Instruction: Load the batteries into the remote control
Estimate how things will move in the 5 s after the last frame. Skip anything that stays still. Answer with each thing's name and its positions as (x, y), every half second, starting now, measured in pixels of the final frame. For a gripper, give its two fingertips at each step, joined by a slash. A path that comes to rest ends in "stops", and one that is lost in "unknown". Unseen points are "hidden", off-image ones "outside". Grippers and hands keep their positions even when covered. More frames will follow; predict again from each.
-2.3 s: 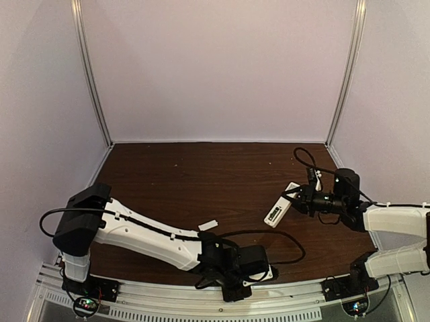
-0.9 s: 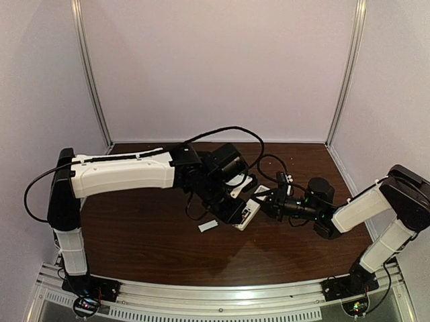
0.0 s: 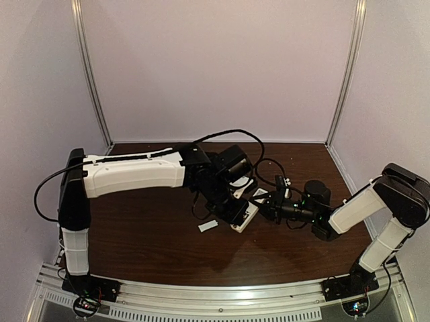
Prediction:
white remote control: (249, 210) (248, 210) (248, 209) (248, 209) (246, 211) (243, 215) stops
robot's left gripper: (239, 222)/(240, 223) (239, 221)/(243, 223) (236, 213)/(246, 218) (213, 197)/(220, 207) (226, 216)/(224, 232) (235, 231)/(231, 243) (238, 234)/(236, 241) (239, 230)/(237, 235) (241, 232)/(240, 236) (241, 232)/(240, 234) (242, 229)/(241, 231)
robot's right gripper: (250, 199)/(250, 203) (249, 200)/(250, 203) (249, 198)/(250, 201) (249, 199)/(249, 202) (245, 200)/(245, 203) (241, 203)/(241, 207) (240, 205)/(240, 208) (239, 206)/(239, 209) (239, 206)/(239, 209) (239, 204)/(239, 208) (239, 201)/(239, 204)

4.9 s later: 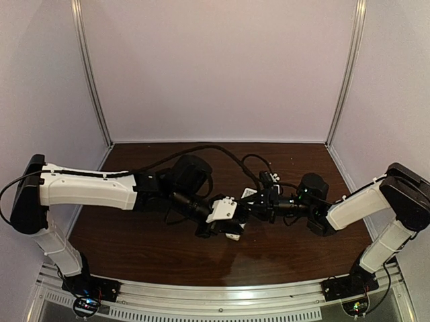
white remote control: (241, 215) (240, 216) (240, 216) (241, 211) (241, 209) (242, 209) (243, 209) (244, 209) (244, 209) (249, 209) (256, 205)
dark cylindrical battery: hidden hidden (234, 227) (235, 222) (236, 221) (237, 221) (239, 221) (239, 220) (239, 220) (243, 219) (249, 215)
robot's left gripper: (242, 230)/(241, 232) (243, 217)/(243, 218) (244, 218)/(241, 233) (219, 186)/(228, 211) (226, 220)/(233, 229) (234, 220)/(240, 227) (234, 222)/(238, 225) (236, 219)/(241, 225) (238, 219)/(242, 222) (238, 220)/(244, 224) (219, 199)/(231, 208)
robot's right gripper: (239, 202)/(239, 206) (237, 204)/(237, 207) (239, 203)/(239, 207) (240, 197)/(240, 200) (239, 196)/(240, 199) (239, 197)/(240, 199) (240, 197)/(240, 199) (240, 197)/(241, 200) (241, 198)/(242, 200) (243, 201)/(244, 204) (256, 193)/(257, 196)

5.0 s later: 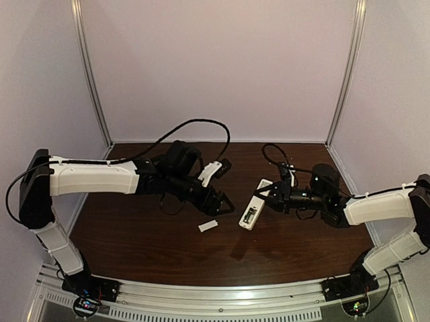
white remote control: (256, 205) (262, 206) (264, 206) (265, 205) (265, 205) (264, 206) (272, 202) (295, 193) (305, 195) (308, 196) (308, 197)
white battery cover: (208, 226) (208, 226) (208, 226) (208, 226) (223, 230) (254, 235) (281, 246) (292, 248) hidden hidden (281, 249)
dark cylindrical battery: (249, 215) (254, 217) (257, 216) (258, 215) (257, 215) (255, 215) (263, 210) (285, 199) (295, 200) (299, 202) (298, 204)
robot's left gripper: (221, 201)/(233, 210) (195, 205)/(208, 216) (198, 215)/(207, 227) (203, 221)/(208, 229) (203, 228)/(206, 233) (213, 206)/(217, 209) (228, 207)/(236, 212) (261, 225)/(271, 240) (300, 240)/(304, 255) (291, 246)/(293, 257) (246, 248)/(248, 254)
robot's right gripper: (255, 193)/(256, 196) (260, 194)/(261, 197) (264, 194)/(265, 197) (265, 194)/(266, 197) (264, 195)/(265, 198) (264, 197)/(265, 200) (268, 195)/(269, 198) (299, 183)/(300, 186) (310, 185)/(311, 188) stops

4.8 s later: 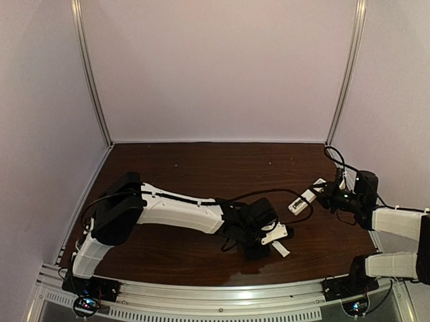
white remote control: (308, 197) (308, 197) (308, 197) (304, 199) (297, 202) (298, 199) (298, 199) (298, 199) (287, 206) (270, 207) (260, 206)
white battery cover: (281, 249) (281, 249) (279, 248) (270, 247) (251, 246) (251, 246) (251, 246) (249, 250) (204, 241) (189, 241) (189, 241)
dark cylindrical battery: (298, 204) (299, 203) (299, 204) (296, 206) (289, 210) (289, 207) (289, 206) (289, 207) (279, 214) (262, 216) (251, 216)
robot's left gripper: (265, 249)/(266, 256) (246, 244)/(250, 259) (290, 236)/(294, 251) (267, 250)/(268, 256) (215, 244)/(219, 254) (235, 237)/(240, 248) (244, 238)/(247, 243) (243, 244)/(243, 244) (198, 235)/(198, 235) (204, 200)/(221, 216) (247, 197)/(265, 209)
robot's right gripper: (310, 187)/(311, 190) (309, 187)/(310, 191) (309, 188)/(310, 191) (309, 188)/(310, 191) (298, 192)/(300, 196) (299, 189)/(300, 192) (299, 188)/(300, 192) (299, 189)/(300, 192) (288, 195)/(289, 198) (269, 196)/(270, 199) (257, 195)/(259, 198)

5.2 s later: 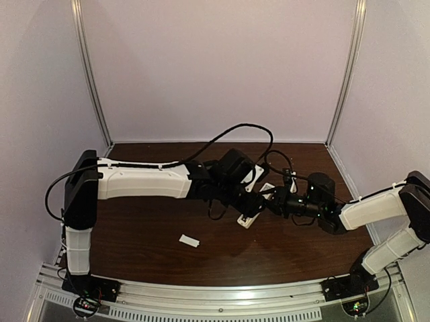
white remote control: (256, 205) (250, 211) (229, 233) (231, 239) stops
dark cylindrical battery: (246, 217) (240, 220) (219, 239) (221, 245) stops
robot's left gripper: (251, 199)/(264, 208) (250, 207)/(258, 213) (228, 229)/(235, 236) (229, 234)/(239, 244) (208, 214)/(218, 221) (174, 238)/(179, 240) (179, 237)/(182, 239) (180, 237)/(183, 239) (180, 233)/(187, 237) (186, 232)/(189, 235) (188, 236)/(188, 236)
robot's right gripper: (256, 195)/(258, 198) (258, 189)/(263, 199) (284, 177)/(295, 190) (288, 180)/(300, 192) (280, 181)/(291, 189) (268, 190)/(280, 195) stops

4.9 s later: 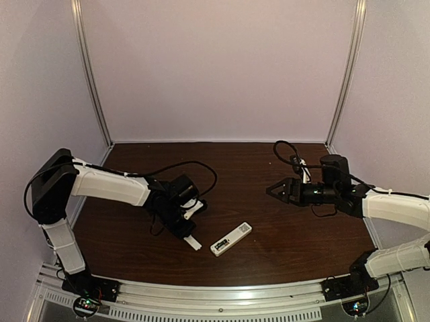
white battery cover: (192, 242) (187, 244) (193, 226) (203, 210) (208, 210) (210, 210) (212, 209) (213, 210) (212, 212) hidden hidden
robot's left gripper: (188, 236)/(189, 237) (183, 237)/(183, 237) (189, 217)/(189, 217) (198, 203)/(198, 203) (202, 204)/(202, 204) (203, 204)/(203, 204) (184, 177)/(197, 193) (198, 205)/(200, 217) (206, 211)/(207, 221) (211, 212)/(211, 216) (210, 212)/(210, 212)
robot's right gripper: (266, 191)/(278, 195) (263, 191)/(274, 194) (246, 202)/(255, 205) (221, 206)/(227, 212) (210, 204)/(213, 209) (210, 212)/(211, 212) (215, 210)/(216, 211) (219, 213)/(219, 213) (216, 213)/(216, 214) (215, 216)/(215, 217) (225, 187)/(226, 198)

